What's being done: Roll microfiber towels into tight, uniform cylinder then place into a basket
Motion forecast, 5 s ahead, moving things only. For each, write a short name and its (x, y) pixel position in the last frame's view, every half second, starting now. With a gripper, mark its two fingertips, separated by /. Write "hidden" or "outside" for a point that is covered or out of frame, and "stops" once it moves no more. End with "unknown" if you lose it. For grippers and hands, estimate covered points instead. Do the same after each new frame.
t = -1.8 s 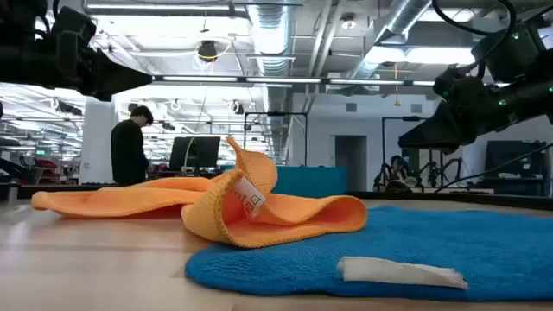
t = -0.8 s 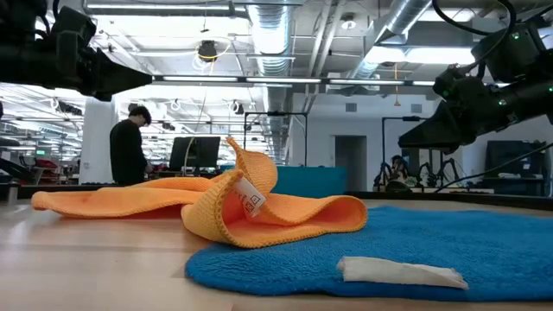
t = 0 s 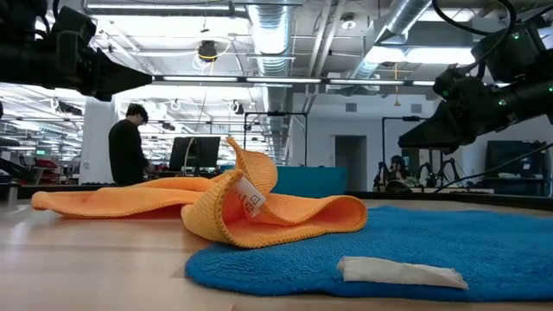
robot's right gripper: (399, 141)/(399, 145) (399, 141)/(399, 145) (399, 141)/(399, 145) (399, 141)/(399, 145) (399, 141)/(399, 145) (399, 141)/(399, 145) (399, 141)/(399, 145) (399, 141)/(398, 145) (391, 76)/(389, 86) outside (314, 46)/(315, 56)

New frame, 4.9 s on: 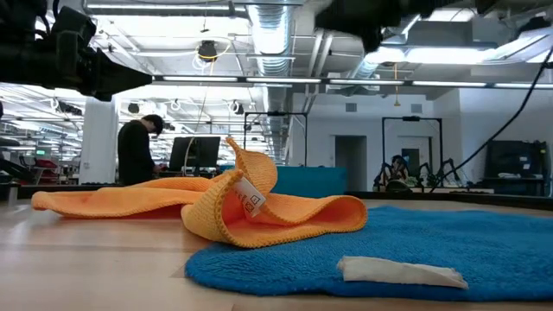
orange microfiber towel: (214, 202) (214, 202) (214, 202) (214, 202) (214, 202) (214, 202) (210, 196) (159, 160) (153, 162) (161, 175) (166, 183)
robot's right gripper: (314, 23)/(315, 33) (306, 102)/(308, 111) (252, 111)/(266, 133) (251, 146)/(269, 165) (242, 160)/(262, 181) (240, 173)/(256, 188) (227, 161)/(228, 162) (178, 53)/(179, 54) (178, 94)/(182, 99) (194, 88)/(207, 104) (247, 40)/(254, 55)

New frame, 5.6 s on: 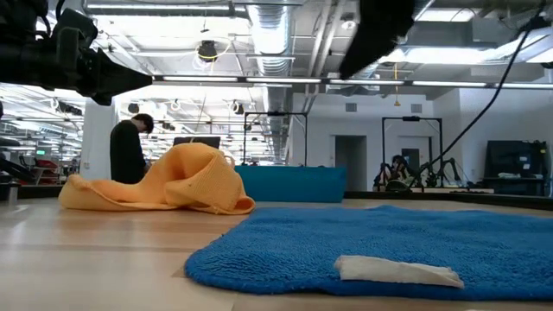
robot's left gripper: (151, 84)/(151, 84) (151, 84)/(151, 84) (151, 82)/(148, 78) (161, 37)/(155, 24) (223, 26)/(217, 14) (250, 21)/(242, 3) (305, 45)/(293, 29) (300, 111)/(273, 99) (293, 200)/(260, 209) (285, 265)/(249, 286) (278, 269)/(271, 277)
robot's right gripper: (343, 73)/(343, 80) (389, 89)/(386, 94) (441, 96)/(434, 104) (475, 45)/(459, 64) (490, 22)/(469, 45) (496, 28)/(472, 48) (530, 13)/(496, 39) outside/(551, 87) (542, 86)/(501, 103) (529, 93)/(493, 108) outside

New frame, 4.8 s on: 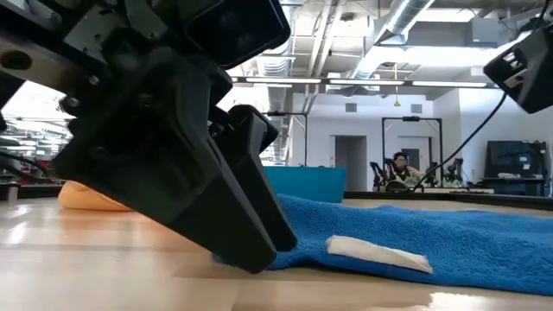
robot's left gripper: (280, 267)/(260, 285) (283, 267)/(281, 268) (281, 254)/(281, 255) (282, 253)/(282, 253) (285, 251)/(285, 251) (289, 249)/(289, 249) (273, 236)/(273, 236) (274, 235)/(273, 236) (274, 234)/(274, 234) (275, 233)/(275, 233) (271, 236)/(271, 236)
robot's right gripper: outside/(527, 108) outside outside outside outside outside outside outside outside outside outside

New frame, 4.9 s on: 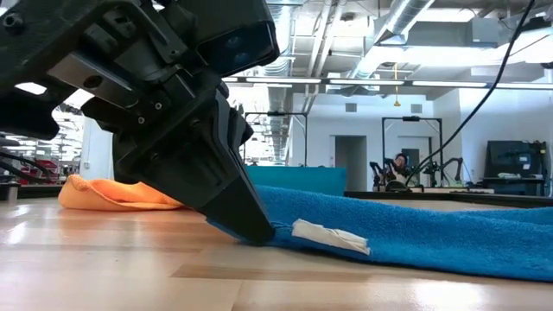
blue microfiber towel: (397, 235) (395, 230) (385, 195) (385, 142) (390, 181) (392, 202) (393, 210) (396, 218) stops
robot's left gripper: (273, 234)/(273, 234) (268, 239)/(268, 239) (278, 143)/(278, 143) (260, 26)/(259, 26) (270, 127)/(270, 127) (280, 158)/(280, 159) (276, 159)/(277, 161) (275, 167)/(278, 171) (289, 173)/(289, 177) (285, 200)/(285, 204) (282, 203)/(284, 207)
robot's right gripper: outside outside outside outside outside (546, 190)/(546, 190) (529, 192)/(520, 187) (512, 183)/(497, 165) (537, 109)/(513, 111) (543, 201)/(527, 198) (514, 216)/(509, 214)

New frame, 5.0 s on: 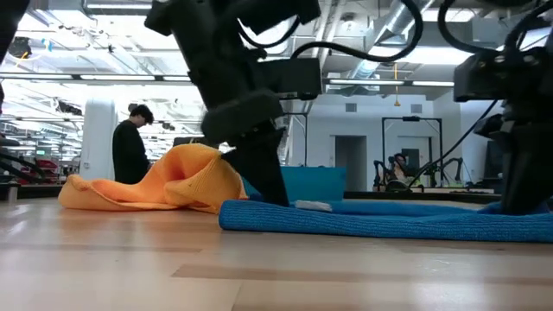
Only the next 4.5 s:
blue microfiber towel: (396, 220) (394, 221) (394, 221) (394, 221) (413, 217) (414, 217) (417, 219) (429, 223) (471, 232) (471, 232)
robot's left gripper: (282, 203)/(284, 207) (286, 198)/(288, 202) (295, 191)/(297, 195) (302, 188)/(304, 191) (297, 191)/(298, 194) (290, 194)/(291, 198) (288, 195)/(288, 200) (293, 195)/(290, 201) (368, 149)/(372, 149) (401, 115)/(408, 112)
robot's right gripper: (514, 216)/(509, 214) (478, 209)/(477, 209) (525, 196)/(522, 195) outside (513, 202)/(512, 200) (467, 160)/(466, 160) (401, 191)/(400, 191) (497, 252)/(493, 252) outside (461, 122)/(460, 122)

